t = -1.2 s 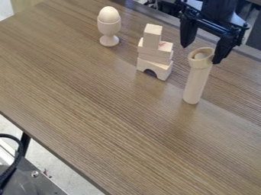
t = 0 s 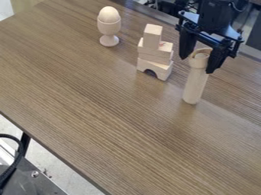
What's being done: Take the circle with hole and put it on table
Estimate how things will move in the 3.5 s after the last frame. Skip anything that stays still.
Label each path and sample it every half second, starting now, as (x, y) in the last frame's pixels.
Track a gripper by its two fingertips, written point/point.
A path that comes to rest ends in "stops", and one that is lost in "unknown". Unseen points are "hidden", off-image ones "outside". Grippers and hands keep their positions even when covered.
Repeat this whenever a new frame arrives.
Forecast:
wooden ring: (201, 58) (198, 47) (195, 42) (187, 67) (170, 81) (153, 95) (142, 102) (134, 107)
black gripper: (182, 58)/(209, 73) (179, 46)/(205, 62) (175, 40)/(199, 61) (169, 60)/(189, 86) (153, 74)/(172, 100) (136, 88)/(156, 113) (126, 95)/(145, 119) (118, 98)/(137, 122)

